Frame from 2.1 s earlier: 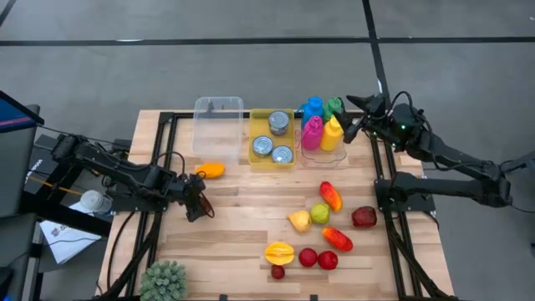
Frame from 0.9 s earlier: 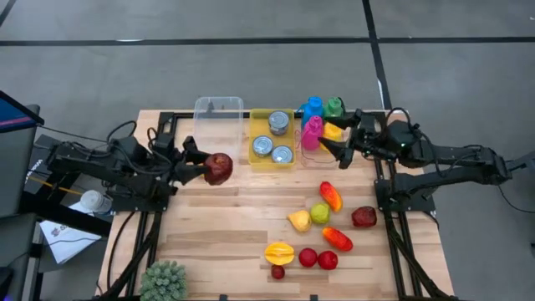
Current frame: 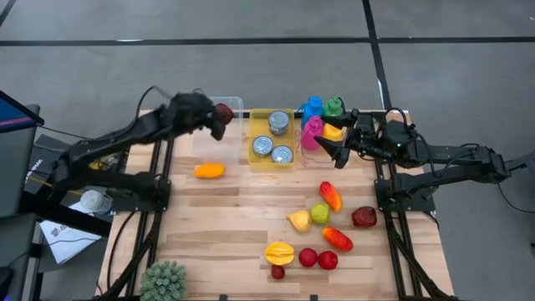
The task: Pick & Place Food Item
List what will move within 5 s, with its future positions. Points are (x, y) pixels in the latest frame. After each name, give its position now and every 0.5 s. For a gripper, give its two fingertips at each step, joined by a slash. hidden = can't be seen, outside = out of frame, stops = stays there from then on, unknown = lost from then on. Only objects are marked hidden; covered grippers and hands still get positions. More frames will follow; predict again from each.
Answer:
dark red apple: (221, 115) (219, 120) (221, 128) (220, 134) (220, 137) (222, 138) stops
robot's left gripper: (217, 108)/(224, 114) (220, 113)/(224, 121) (224, 121)/(227, 129) (222, 126)/(225, 134) (223, 129)/(228, 136) (224, 130)/(229, 137) (226, 130)/(231, 140) (214, 123)/(220, 136) (191, 181)/(192, 195) (190, 181)/(194, 198) (198, 175)/(206, 190)

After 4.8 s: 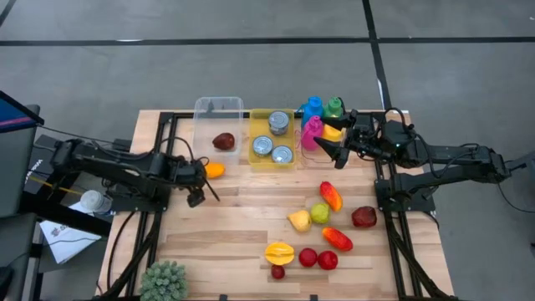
robot's left gripper: (194, 177)/(202, 192) (204, 174)/(213, 188) (201, 171)/(210, 183) (209, 195)/(217, 207) (206, 173)/(217, 183) (205, 171)/(206, 171) (206, 168)/(206, 168) (232, 198)/(232, 198) (225, 182)/(225, 182) (215, 184)/(216, 184) (210, 177)/(223, 186)

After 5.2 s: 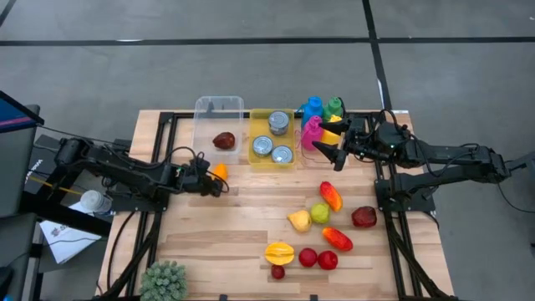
yellow-orange mango: (218, 174) (223, 174) (228, 175) (232, 176) (217, 147) (207, 142) (210, 123) (218, 107) (220, 114) (219, 119) (218, 124)
robot's left gripper: (207, 174)/(222, 182) (211, 179)/(224, 185) (218, 185)/(223, 187) (232, 186)/(235, 187) (224, 157)/(224, 158) (213, 149)/(210, 151) (216, 131)/(217, 133) (214, 114)/(220, 118) (211, 121)/(216, 125) (210, 120)/(217, 125) (213, 118)/(224, 127)
robot's right gripper: (312, 142)/(318, 125) (312, 142)/(318, 125) (312, 143)/(318, 126) (317, 135)/(323, 118) (344, 119)/(344, 118) (346, 115)/(346, 114) (343, 109)/(343, 109) (343, 111)/(343, 111) (342, 112)/(342, 112) (342, 112)/(342, 112) (335, 121)/(338, 115)

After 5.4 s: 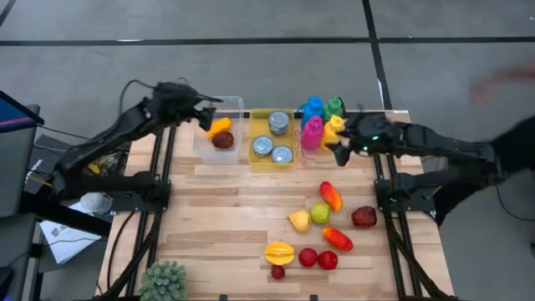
red-orange mango: (330, 196) (330, 196) (333, 197) (331, 189) (324, 165) (306, 136) (293, 136) (286, 137) (283, 138) (283, 139) (262, 125)
robot's left gripper: (204, 101)/(216, 109) (204, 98)/(215, 106) (211, 101)/(221, 110) (211, 101)/(221, 110) (219, 102)/(227, 107) (259, 122)/(255, 131) (284, 137)/(282, 146) (286, 143)/(283, 153) (286, 143)/(284, 151) (286, 145)/(284, 153) (275, 137)/(274, 145)
robot's right gripper: (325, 145)/(335, 135) (327, 185)/(339, 175) (320, 200)/(333, 190) (324, 199)/(332, 193) (305, 162)/(311, 157) (303, 126)/(305, 121) (283, 136)/(286, 130) (277, 135)/(278, 128) (277, 135)/(278, 128) (277, 135)/(278, 128) (290, 126)/(292, 113)

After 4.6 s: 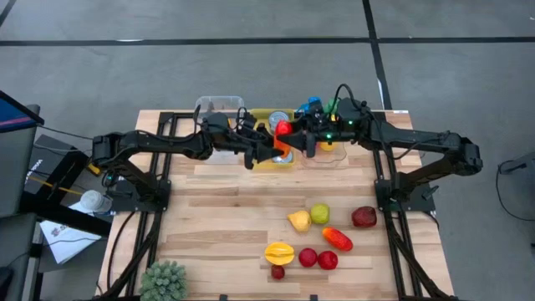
red-orange mango: (283, 139) (257, 122) (225, 120) (222, 127) (225, 135) (225, 141) (222, 151) (221, 156) stops
robot's left gripper: (286, 145)/(284, 153) (265, 132)/(266, 140) (210, 120)/(218, 128) (208, 130)/(215, 138) (211, 134)/(216, 144) (212, 134)/(218, 147) (219, 110)/(227, 125) (197, 87)/(207, 100) (206, 90)/(216, 103) stops
robot's right gripper: (277, 135)/(278, 127) (295, 124)/(298, 110) (304, 123)/(307, 110) (300, 129)/(304, 116) (300, 129)/(304, 116) (300, 129)/(304, 116) (307, 145)/(314, 134) (355, 199)/(367, 185) (360, 222)/(365, 206) (367, 226)/(371, 208) (360, 224)/(363, 212)

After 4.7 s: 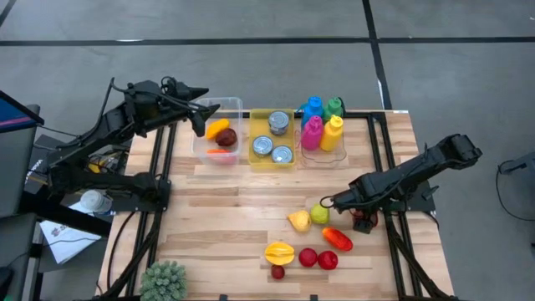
dark red apple: (364, 218) (351, 217) (327, 201) (309, 173) (304, 153) (305, 137) (302, 138) (300, 140) (299, 143) stops
robot's left gripper: (210, 91)/(220, 104) (212, 92)/(221, 106) (213, 93)/(222, 107) (233, 104)/(240, 118) (247, 101)/(248, 115) (268, 116)/(267, 130) (291, 131)/(289, 145) (290, 132)/(289, 146) (284, 132)/(284, 146) (289, 135)/(288, 150) (291, 138)/(290, 151)
robot's right gripper: (366, 225)/(370, 209) (353, 223)/(356, 212) (329, 204)/(333, 196) (309, 175)/(310, 168) (310, 157)/(306, 150) (310, 142)/(308, 135) (306, 145)/(305, 138) (303, 147)/(302, 140) (303, 150)/(302, 143) (300, 149)/(299, 142) (299, 148)/(298, 141)

